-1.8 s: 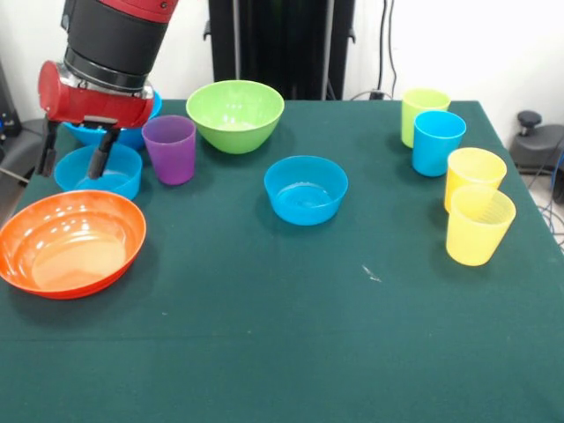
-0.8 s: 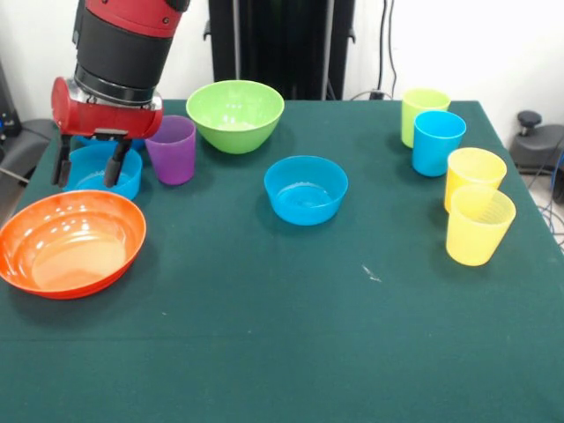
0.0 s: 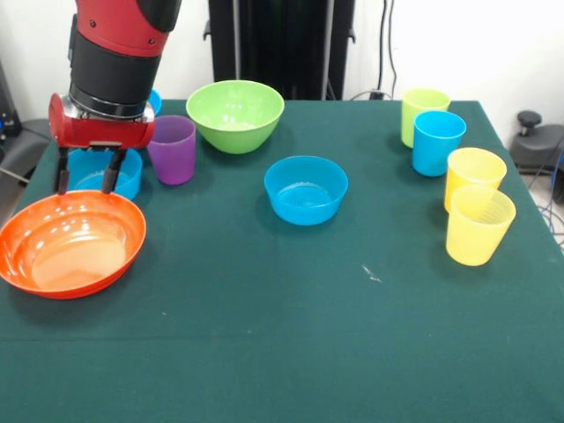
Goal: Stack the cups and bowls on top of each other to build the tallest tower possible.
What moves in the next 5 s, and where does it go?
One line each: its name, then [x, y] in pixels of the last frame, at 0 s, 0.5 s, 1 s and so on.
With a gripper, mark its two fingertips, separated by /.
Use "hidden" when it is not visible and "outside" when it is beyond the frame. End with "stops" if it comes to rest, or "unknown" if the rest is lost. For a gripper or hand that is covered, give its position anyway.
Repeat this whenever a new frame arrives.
gripper: [103, 192]/[69, 193] [113, 190]/[80, 191] [124, 177]/[91, 178] [130, 171]/[97, 173] [137, 175]/[106, 177] [140, 177]/[109, 180] [156, 190]/[127, 194] [169, 201]/[141, 206] [170, 203]/[143, 207] [163, 197]/[134, 200] [167, 197]/[138, 201]

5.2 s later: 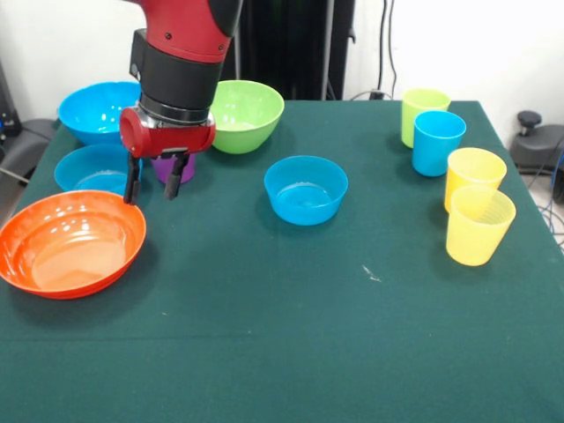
gripper: [167, 198]/[139, 202] [164, 201]/[136, 205] [161, 210]/[134, 214] [164, 221]/[137, 226] [169, 230]/[143, 236] [165, 230]/[140, 236] [157, 231]/[131, 236] [150, 236]/[125, 242] [157, 237]/[133, 244] [154, 238]/[135, 243] [133, 238]/[133, 238]

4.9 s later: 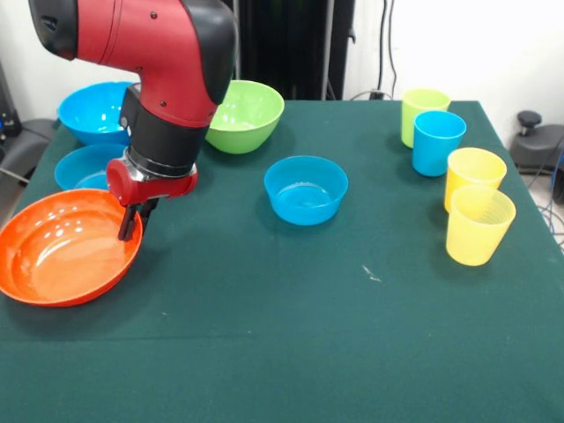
orange bowl: [69, 248] [68, 248] [93, 238] [115, 205] [130, 171] [140, 162] [176, 167] [220, 167] [202, 157] [178, 144] [167, 135]
gripper: [133, 238]/[133, 238] [132, 237]/[132, 237] [141, 222]/[141, 222] [169, 184]/[169, 184] [183, 155]/[183, 155] [196, 151]/[196, 151] [232, 156]/[232, 156] [274, 159]/[274, 159] [255, 152]/[255, 152] [230, 141]/[230, 141] [218, 133]/[218, 133]

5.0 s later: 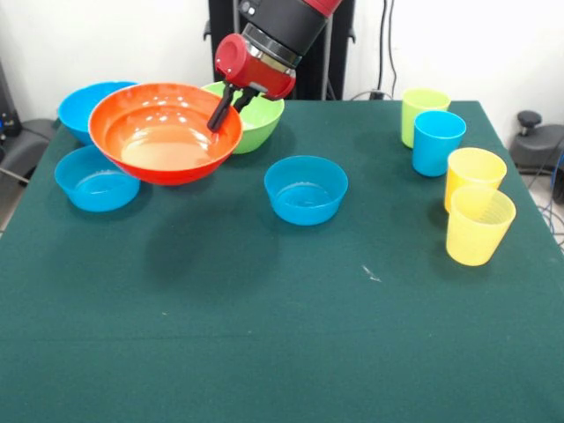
orange bowl: [166, 134] [162, 132] [161, 130] [164, 127] [180, 127] [199, 127] [210, 126] [215, 124] [220, 131] [228, 134] [244, 126]
gripper: [218, 133]/[218, 133] [215, 131]/[215, 131] [215, 129]/[215, 129] [218, 127]/[218, 127] [238, 127]/[238, 127] [262, 128]/[262, 128] [274, 126]/[274, 126] [277, 124]/[277, 124] [279, 131]/[279, 131] [287, 132]/[287, 132] [298, 125]/[298, 125]

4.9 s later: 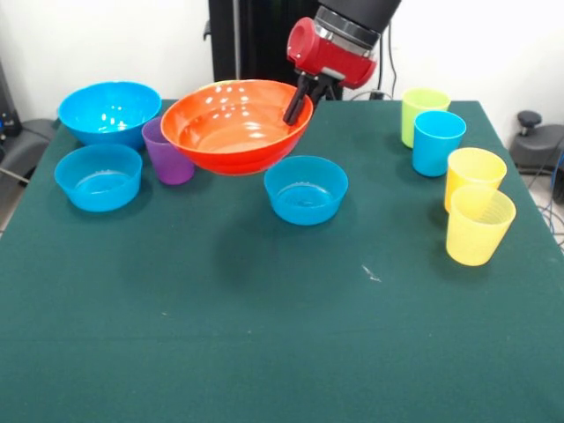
orange bowl: [237, 127] [259, 122] [280, 119] [302, 119] [308, 119] [299, 115] [289, 112] [296, 114] [306, 117] [308, 117] [303, 119]
gripper: [294, 128]/[294, 128] [313, 121]/[313, 121] [338, 118]/[338, 118] [358, 117]/[358, 117] [363, 118]/[363, 118] [352, 115]/[352, 115] [340, 113]/[340, 113] [346, 117]/[346, 117] [359, 118]/[359, 118] [363, 119]/[363, 119] [355, 121]/[355, 121]

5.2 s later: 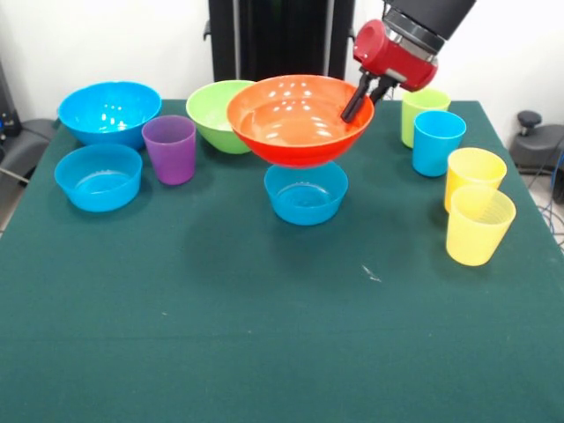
orange bowl: [300, 121] [292, 130] [289, 134] [296, 143] [308, 149] [310, 148] [307, 150] [303, 156] [303, 159] [305, 160] [311, 155]
gripper: [350, 127]/[350, 127] [342, 135]/[342, 135] [338, 138]/[338, 138] [348, 150]/[348, 150] [359, 154]/[359, 154] [364, 153]/[364, 153] [356, 156]/[356, 156] [351, 161]/[351, 161] [352, 166]/[352, 166] [353, 166]/[353, 166] [360, 162]/[360, 162]

